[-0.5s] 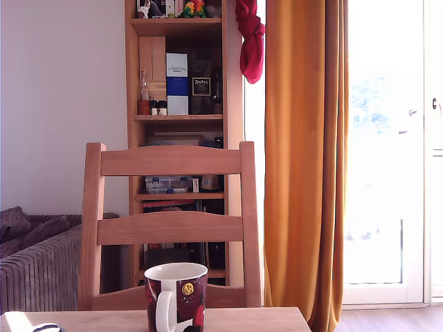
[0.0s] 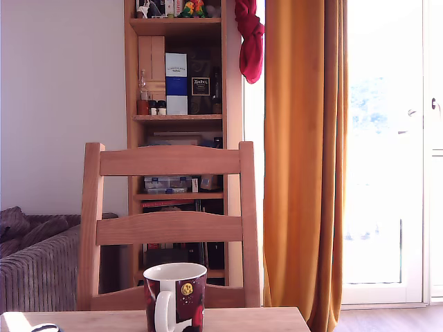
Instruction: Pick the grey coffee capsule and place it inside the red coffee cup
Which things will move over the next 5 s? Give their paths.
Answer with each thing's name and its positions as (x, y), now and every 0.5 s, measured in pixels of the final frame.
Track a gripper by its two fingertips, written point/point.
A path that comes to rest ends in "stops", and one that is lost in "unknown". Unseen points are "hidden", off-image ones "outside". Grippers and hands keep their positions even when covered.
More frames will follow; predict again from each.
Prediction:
grey coffee capsule: (48, 331) (45, 331) (42, 331) (42, 331) (42, 331) (42, 331) (42, 331) hidden (116, 267) (144, 254) (157, 255)
gripper: outside outside outside outside/(8, 307) outside/(50, 307) outside outside outside (108, 273)/(128, 268) (141, 254)/(160, 249) (157, 257)/(176, 252)

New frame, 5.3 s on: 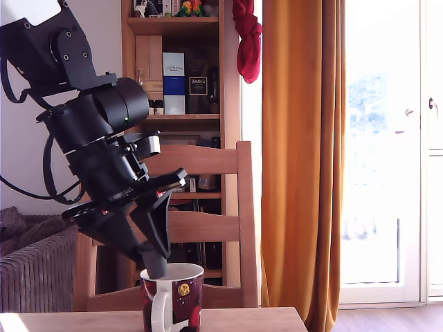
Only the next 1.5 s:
gripper: (146, 266)/(169, 261) (151, 258)/(168, 254) (114, 154)/(115, 154) (35, 149)/(35, 149)

